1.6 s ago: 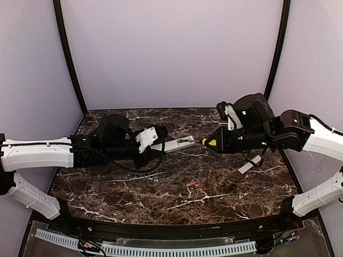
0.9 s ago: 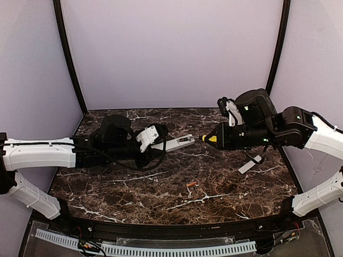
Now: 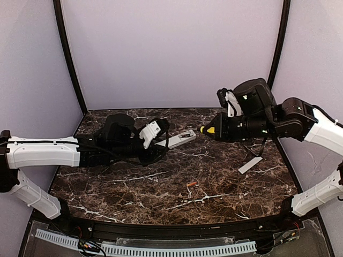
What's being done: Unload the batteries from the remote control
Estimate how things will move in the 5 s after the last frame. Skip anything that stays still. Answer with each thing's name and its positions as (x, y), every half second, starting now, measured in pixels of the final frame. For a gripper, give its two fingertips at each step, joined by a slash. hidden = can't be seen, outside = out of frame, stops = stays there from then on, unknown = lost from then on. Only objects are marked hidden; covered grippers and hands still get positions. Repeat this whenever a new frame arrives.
white remote control: (174, 141) (173, 137) (172, 133) (171, 130) (172, 132) (175, 137) (180, 149) (184, 164) (183, 172) (183, 174) (184, 181)
yellow-handled screwdriver: (205, 130) (202, 128) (198, 127) (196, 127) (198, 128) (202, 133) (211, 146) (214, 161) (212, 168) (211, 171) (210, 176)
black battery: (185, 136) (183, 132) (182, 127) (181, 124) (182, 126) (185, 132) (190, 144) (194, 159) (193, 167) (193, 170) (193, 175)
robot's left gripper: (163, 142)/(167, 149) (158, 133)/(163, 139) (157, 131)/(162, 137) (160, 133)/(165, 140) (161, 135)/(166, 142) (163, 137)/(168, 144) (170, 153)/(174, 160) (173, 167)/(177, 173) (173, 174)/(177, 180) (174, 176)/(179, 181) (175, 182)/(180, 186)
robot's right gripper: (204, 131)/(207, 131) (197, 136)/(200, 138) (191, 128)/(194, 130) (195, 126)/(198, 129) (197, 128)/(200, 131) (201, 130)/(203, 133) (212, 148)/(215, 150) (214, 162)/(217, 165) (211, 170)/(213, 172) (209, 172)/(212, 174) (209, 176)/(212, 178)

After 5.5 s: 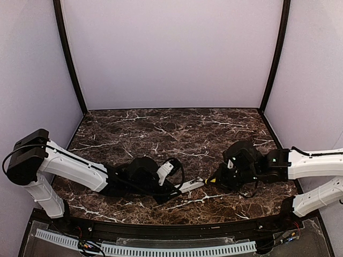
white remote control: (185, 187) (186, 186) (187, 185) (180, 180) (163, 167) (156, 166) (155, 167) (156, 170) (156, 170) (157, 169) hidden
yellow-handled screwdriver: (210, 181) (208, 178) (206, 164) (225, 142) (237, 149) (227, 152) (224, 162) hidden (204, 179) stops
black battery: (193, 182) (197, 179) (193, 172) stops
robot's left gripper: (176, 188)/(180, 193) (177, 188)/(181, 192) (178, 187)/(183, 191) (169, 181)/(174, 186) (152, 170)/(157, 174) (144, 169)/(150, 173) (144, 172)/(150, 176) (146, 174)/(151, 177) (146, 174)/(151, 177) (146, 174)/(152, 177) (155, 174)/(162, 176)
robot's right gripper: (208, 181)/(211, 183) (205, 178)/(208, 180) (200, 160)/(203, 161) (227, 143)/(230, 145) (237, 149)/(241, 149) (225, 149)/(228, 148) (220, 167)/(223, 167) (207, 177)/(211, 177) (200, 179)/(207, 179) (204, 182)/(215, 182) (210, 165)/(227, 166)

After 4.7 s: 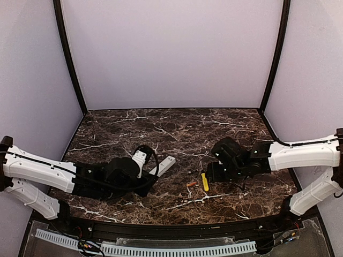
white remote control: (160, 169) hidden hidden hidden hidden hidden hidden (167, 185) stops
robot's left gripper: (150, 174)/(157, 178) (157, 176)/(165, 177) (155, 185)/(163, 186) (159, 187)/(167, 188) (157, 188)/(172, 190) (155, 181)/(177, 188) (139, 150)/(161, 159) (97, 131)/(118, 136) (75, 135)/(96, 138) (75, 139)/(93, 140) (76, 140)/(95, 142)
robot's right gripper: (206, 175)/(219, 174) (217, 165)/(233, 167) (223, 168)/(239, 170) (223, 169)/(241, 172) (223, 170)/(241, 173) (223, 171)/(242, 173) (218, 157)/(238, 156) (235, 129)/(253, 133) (254, 125)/(273, 127) (263, 130)/(283, 133) (256, 140)/(275, 138)

